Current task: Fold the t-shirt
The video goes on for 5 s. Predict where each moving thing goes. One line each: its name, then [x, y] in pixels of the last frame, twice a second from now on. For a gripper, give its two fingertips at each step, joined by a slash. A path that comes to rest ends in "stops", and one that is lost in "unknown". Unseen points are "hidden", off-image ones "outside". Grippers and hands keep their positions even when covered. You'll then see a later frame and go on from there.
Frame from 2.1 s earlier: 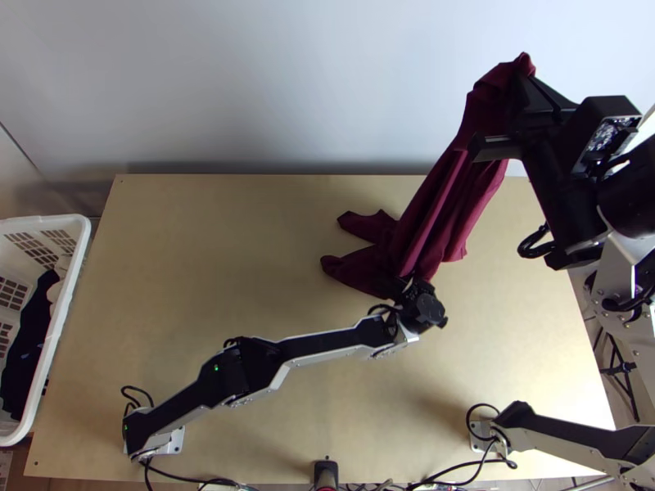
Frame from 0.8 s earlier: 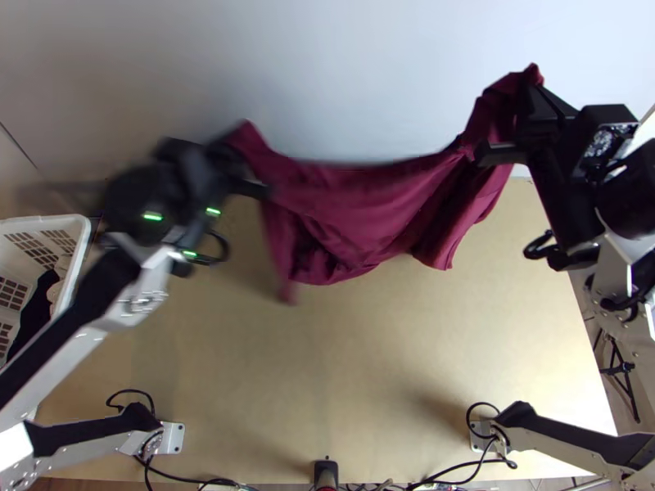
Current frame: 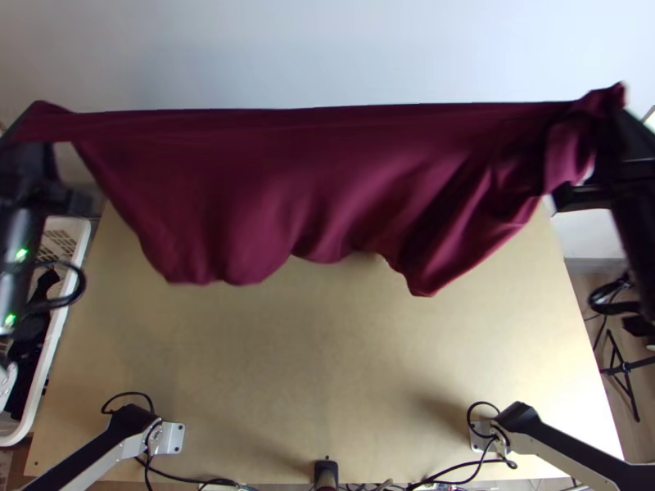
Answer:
maroon t-shirt: [333, 182] [343, 217] [338, 281] [331, 286] [325, 289] [325, 270] [325, 234] [327, 235] [327, 248] [327, 258] [327, 261]
robot's left gripper: [39, 97]/[39, 97] outside outside [9, 187]/[9, 187] [159, 169]/[159, 169] [201, 149]/[201, 149] [201, 117]/[201, 117] [203, 128]/[203, 128] [215, 163]/[215, 163] [218, 192]/[218, 192] [213, 209]/[224, 213]
robot's right gripper: [615, 90]/[617, 90] outside outside [643, 130]/[644, 130] [470, 158]/[471, 158] [445, 133]/[446, 133] [447, 91]/[448, 91] [431, 108]/[431, 108] [433, 146]/[434, 146] [421, 184]/[421, 184] [412, 203]/[415, 202]

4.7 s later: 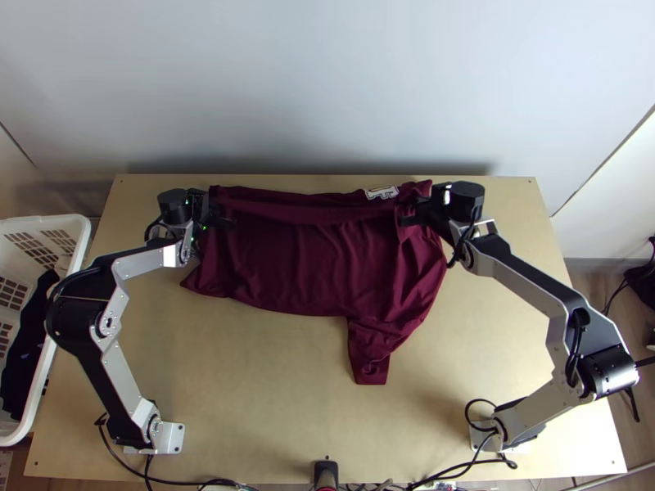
maroon t-shirt: [327, 261] [327, 261] [327, 261] [327, 261] [327, 261] [327, 261] [327, 261] [327, 261] [327, 255] [327, 242] [327, 230]
robot's left gripper: [218, 200]/[218, 200] [205, 214]/[230, 220] [181, 234]/[210, 239] [175, 276]/[204, 283] [177, 287]/[206, 294] [180, 287]/[208, 294] [197, 294]/[202, 295] [200, 292]/[200, 292] [195, 283]/[195, 283] [184, 255]/[184, 255] [180, 219]/[180, 219]
robot's right gripper: [414, 195]/[415, 195] [402, 209]/[428, 203] [397, 245]/[431, 232] [401, 294]/[433, 279] [401, 330]/[429, 311] [386, 367]/[410, 347] [372, 382]/[394, 360] [371, 384]/[388, 367] [373, 353]/[373, 353] [392, 286]/[392, 286] [412, 218]/[413, 218]

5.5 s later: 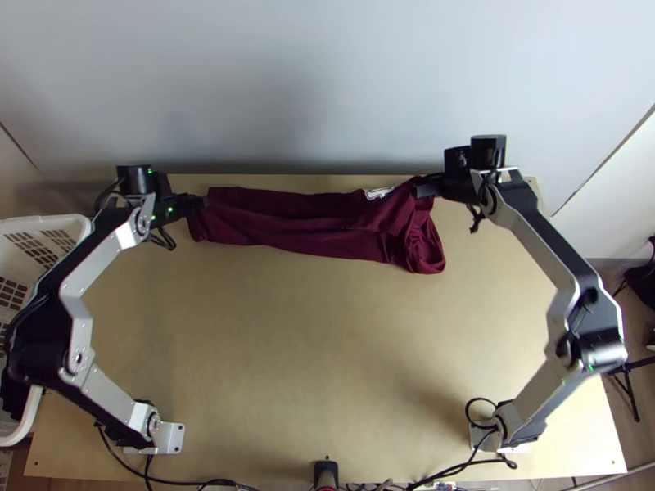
maroon t-shirt: [327, 224] [327, 224] [327, 224] [327, 224] [327, 224] [327, 224] [328, 224] [330, 224] [312, 234] [295, 244] [291, 247]
robot's left gripper: [195, 203]/[195, 203] [202, 205]/[202, 205] [203, 214]/[212, 212] [195, 222]/[221, 214] [167, 219]/[195, 211] [179, 222]/[203, 212] [198, 223]/[219, 211] [222, 218]/[229, 212] [199, 236]/[200, 235] [157, 271]/[158, 270] [159, 264]/[160, 263]
robot's right gripper: [419, 179]/[420, 179] [418, 183]/[418, 183] [424, 192]/[425, 192] [410, 201]/[439, 197] [428, 215]/[461, 206] [426, 217]/[462, 205] [431, 211]/[469, 199] [434, 205]/[473, 193] [436, 208]/[475, 198] [421, 217]/[459, 206] [415, 222]/[452, 211]

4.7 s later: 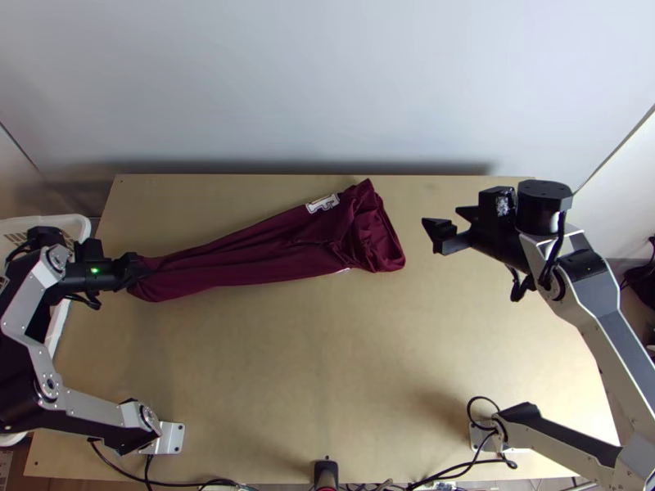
maroon t-shirt: [289, 248] [294, 246] [303, 244] [312, 242] [320, 239] [328, 237] [335, 234] [339, 232] stops
robot's left gripper: [152, 274]/[152, 274] [168, 257]/[169, 257] [203, 243]/[204, 242] [240, 234]/[242, 233] [282, 227]/[283, 227] [317, 217]/[318, 217] [351, 206]/[352, 206] [376, 206]/[377, 206] [386, 204]/[412, 201] [344, 185]/[373, 186] [274, 198]/[307, 205]
robot's right gripper: [419, 220]/[455, 208] [414, 224]/[450, 212] [413, 230]/[449, 218] [418, 235]/[454, 224] [424, 236]/[460, 227] [428, 242]/[464, 234] [432, 248]/[468, 240] [433, 254]/[468, 247] [429, 263]/[464, 255] [425, 271]/[458, 267] [411, 285]/[440, 286]

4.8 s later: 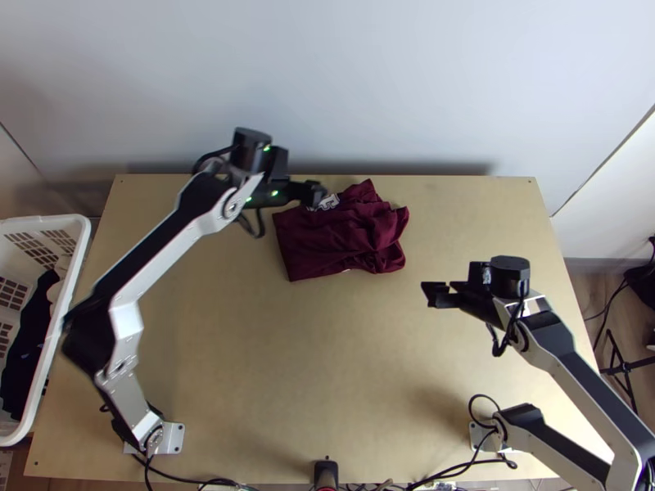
maroon t-shirt: [342, 234] [342, 234] [340, 234] [339, 233] [368, 229] [405, 224] [444, 220] [490, 217] [510, 216] stops
robot's left gripper: [298, 189]/[328, 194] [247, 212]/[280, 220] [190, 216]/[227, 222] [158, 213]/[196, 217] [149, 216]/[188, 220] [147, 219]/[185, 221] [152, 217]/[190, 220] [153, 216]/[190, 219] [151, 226]/[188, 228] [150, 230]/[187, 231] [143, 232]/[182, 234]
robot's right gripper: [419, 283]/[451, 283] [396, 278]/[423, 281] [376, 265]/[401, 272] [365, 243]/[388, 253] [364, 227]/[366, 227] [419, 207]/[421, 208] [494, 204]/[496, 205] [539, 201]/[542, 202] [556, 203]/[558, 204] [540, 203]/[567, 215] [546, 221]/[577, 232]

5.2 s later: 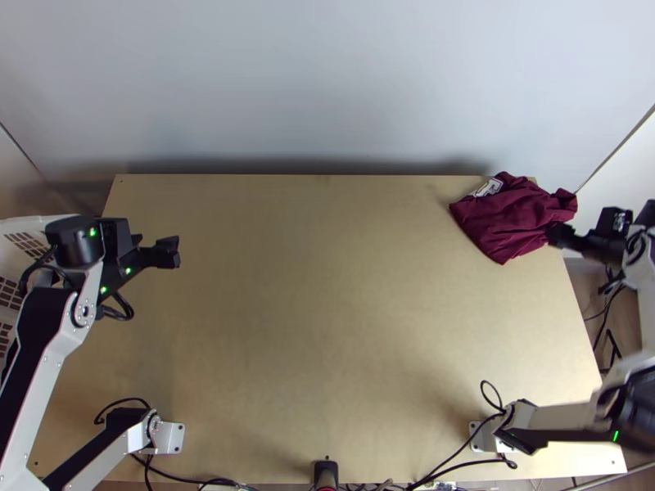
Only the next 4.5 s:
robot's left gripper: [142, 238]/[180, 240] [141, 262]/[179, 266] [146, 270]/[184, 275] [135, 262]/[176, 268] [120, 256]/[165, 262] [133, 272]/[173, 276] [152, 301]/[188, 304] [148, 305]/[184, 307] stops
robot's right gripper: [542, 231]/[576, 241] [516, 256]/[556, 260] [503, 266]/[545, 266] [513, 267]/[559, 266] [500, 278]/[549, 272] [480, 288]/[526, 281] [466, 303]/[507, 296] stops

